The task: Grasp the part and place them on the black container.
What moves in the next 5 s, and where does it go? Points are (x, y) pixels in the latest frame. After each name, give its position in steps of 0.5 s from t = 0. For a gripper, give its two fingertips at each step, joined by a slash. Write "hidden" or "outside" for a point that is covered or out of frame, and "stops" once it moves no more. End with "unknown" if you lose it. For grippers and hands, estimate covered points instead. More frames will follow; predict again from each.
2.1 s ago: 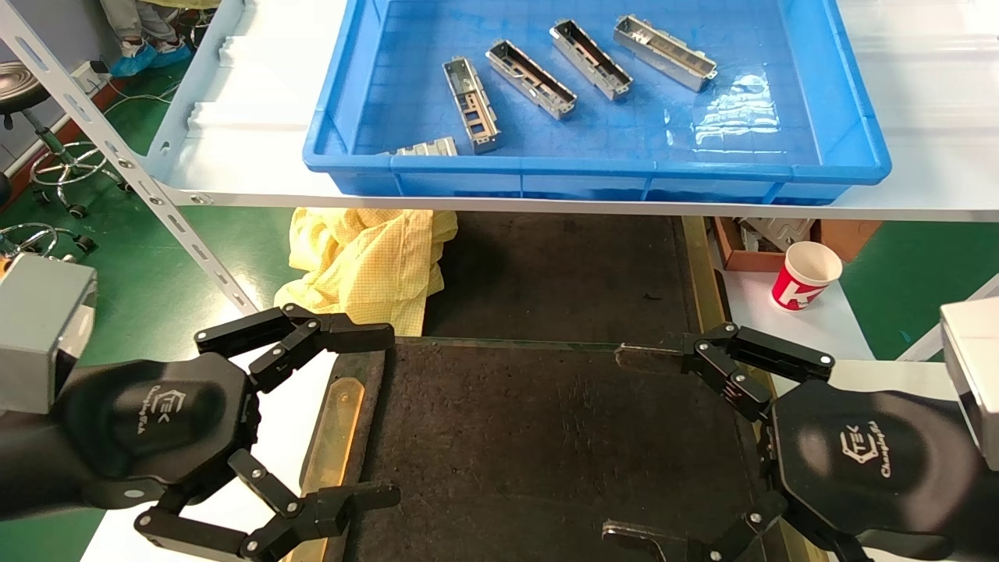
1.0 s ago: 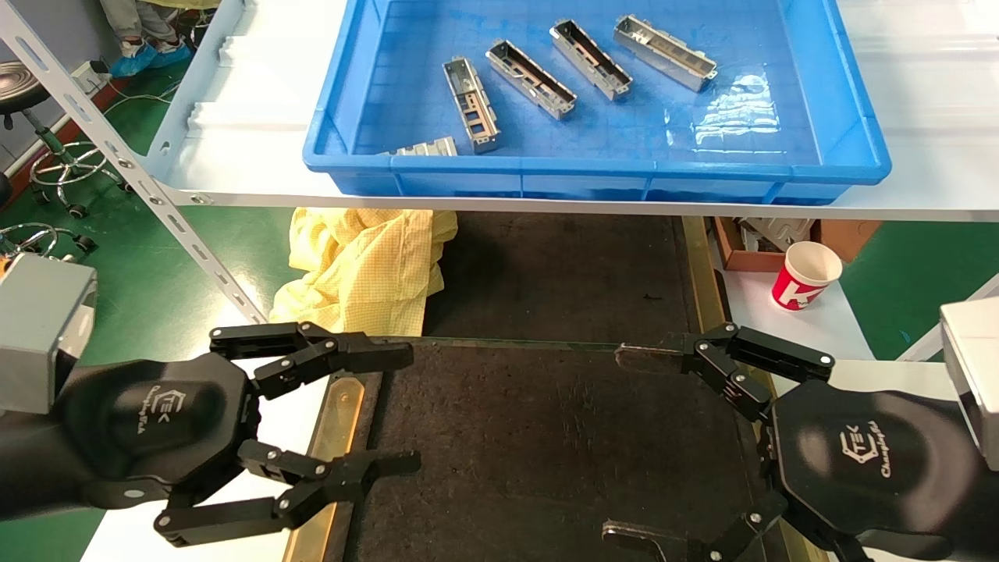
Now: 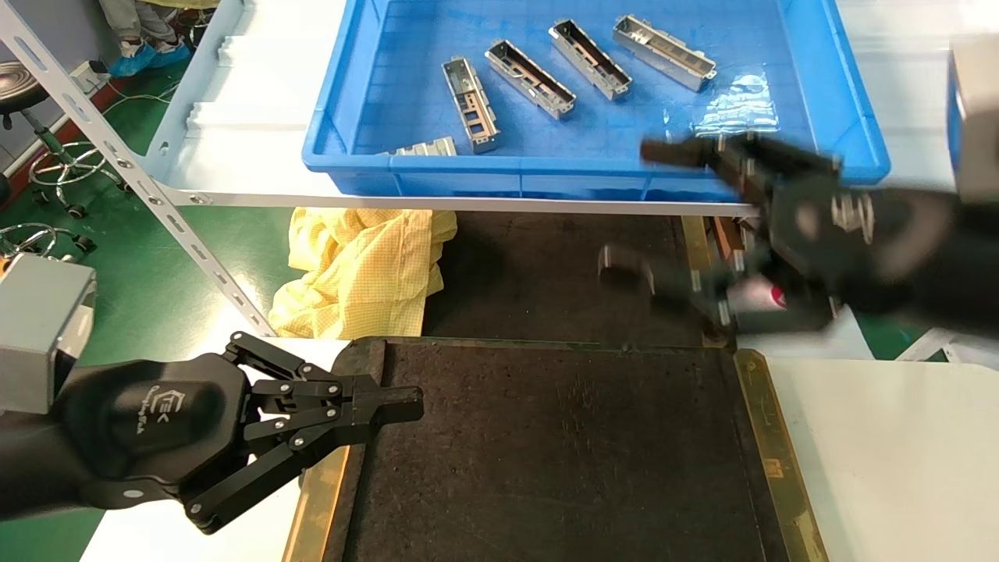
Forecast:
slotted metal housing: (590, 59) (590, 59) (590, 59) (590, 59) (590, 59) (587, 60) (588, 37) (582, 97) (567, 222) (532, 340) (500, 375)
left gripper: (421, 397)/(423, 411) (421, 397)/(423, 411) (421, 397)/(423, 411) (421, 397)/(423, 411) (421, 397)/(423, 411) (421, 397)/(423, 411) (422, 392)/(424, 414) (417, 374)/(420, 437) (406, 350)/(413, 470) (396, 338)/(402, 490) (393, 336)/(400, 493)
right gripper: (642, 150)/(601, 262) (639, 111)/(593, 203) (636, 73)/(585, 144) (634, 34)/(578, 84) (621, 38)/(573, 77) (601, 58)/(575, 76) (602, 38)/(586, 55) (602, 94)/(590, 116) (596, 211)/(589, 238) (552, 328)/(546, 358) (515, 363)/(508, 392)

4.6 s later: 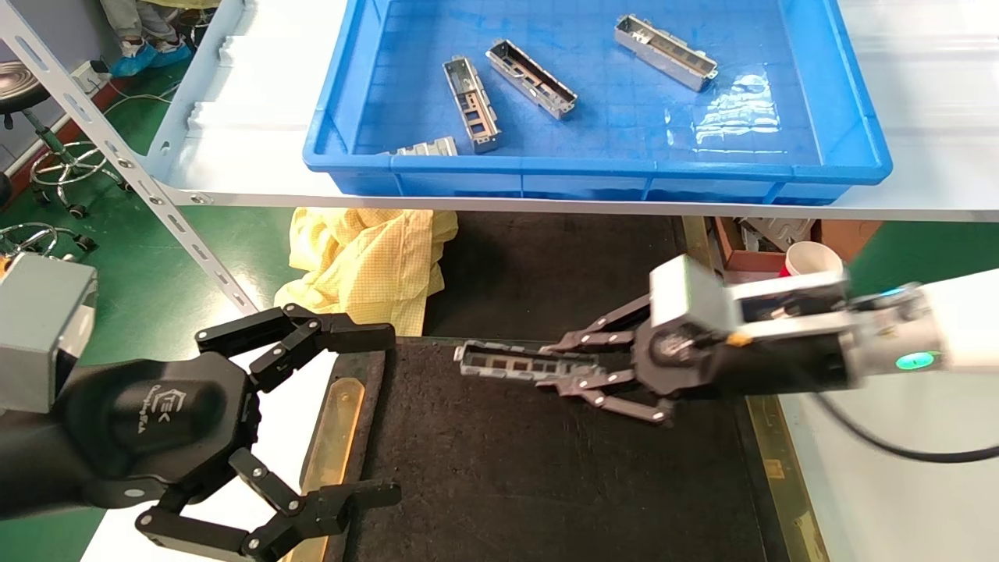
slotted metal housing: (524, 364) (494, 377) (463, 391) (432, 404) (430, 410) stops
right gripper: (542, 351)/(535, 382) (508, 366)/(501, 394) (475, 380)/(467, 406) (442, 395)/(432, 418) (440, 400)/(431, 424) (439, 404)/(430, 430) (447, 380)/(435, 428) (468, 355)/(449, 432) (491, 340)/(465, 434) (516, 328)/(489, 431) (550, 323)/(525, 442)

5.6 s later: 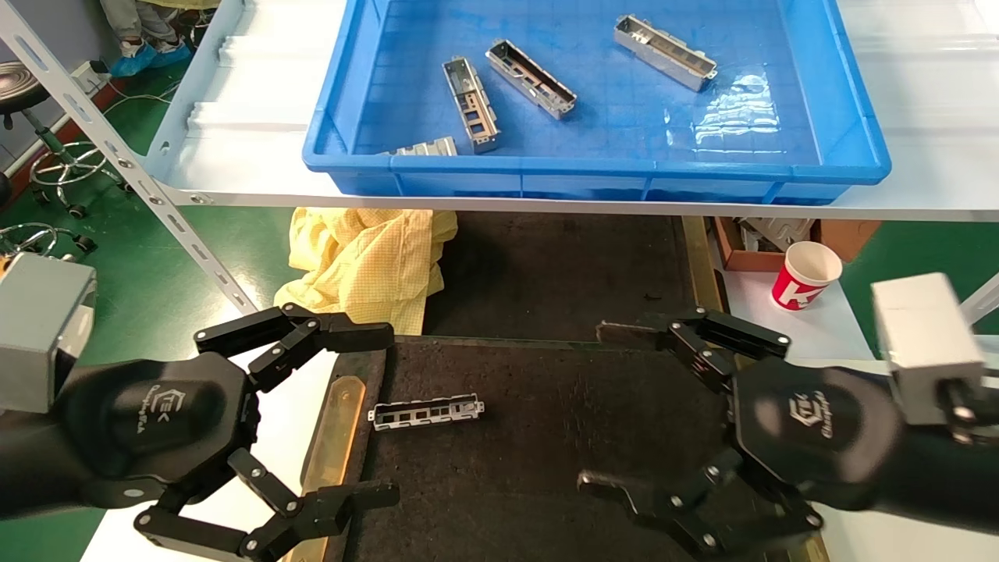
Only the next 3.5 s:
right gripper: (598, 331)/(578, 481) (620, 364)/(607, 548) (617, 357)/(602, 537) stops

